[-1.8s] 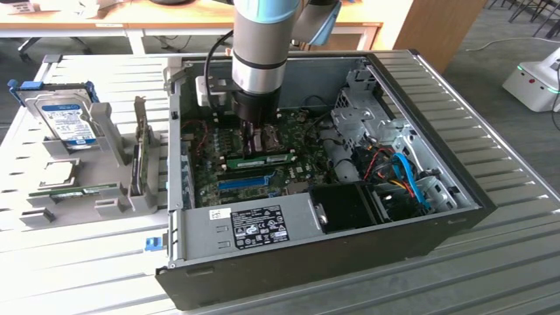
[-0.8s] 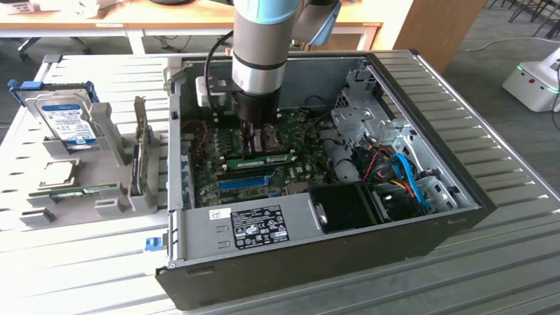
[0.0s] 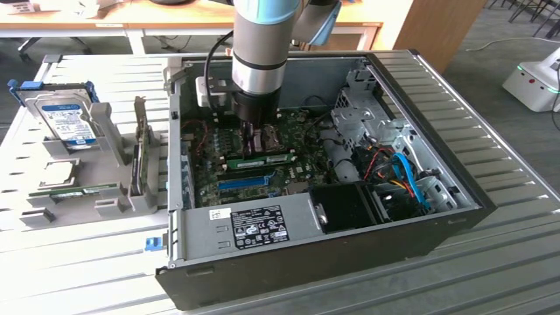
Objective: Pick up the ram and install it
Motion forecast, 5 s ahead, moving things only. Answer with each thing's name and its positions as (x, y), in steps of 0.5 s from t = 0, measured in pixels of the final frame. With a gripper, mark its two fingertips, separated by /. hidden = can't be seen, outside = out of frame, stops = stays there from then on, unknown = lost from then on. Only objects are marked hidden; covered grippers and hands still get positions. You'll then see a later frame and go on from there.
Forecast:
robot gripper: (249, 160)/(256, 152) (249, 160)/(256, 152) (249, 160)/(256, 152) (249, 160)/(256, 152) (249, 160)/(256, 152) (249, 158)/(256, 150) (248, 156)/(255, 148) (248, 152)/(255, 144) (247, 148)/(255, 140) (247, 143)/(255, 136) (247, 139)/(256, 131)

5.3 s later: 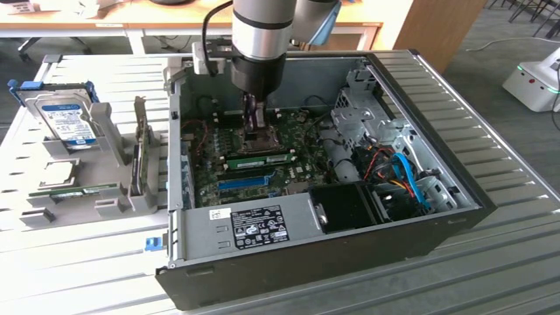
robot gripper: (247, 136)/(256, 129) (247, 134)/(256, 125) (247, 131)/(256, 122) (246, 128)/(257, 119) (246, 125)/(257, 116) (246, 123)/(257, 113) (246, 120)/(257, 109) (246, 119)/(257, 108) (247, 118)/(259, 108) (250, 118)/(262, 107) (254, 117)/(266, 107)

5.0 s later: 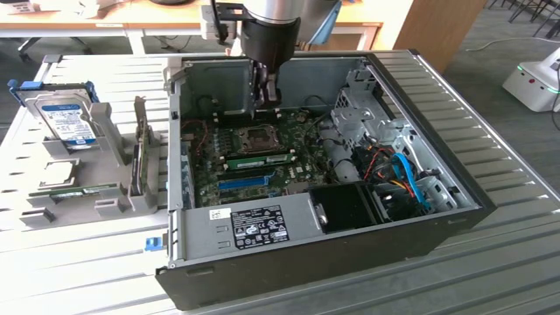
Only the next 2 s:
robot gripper: (254, 117)/(266, 107) (257, 117)/(270, 107) (261, 117)/(275, 107) (264, 117)/(278, 107) (266, 117)/(280, 107)

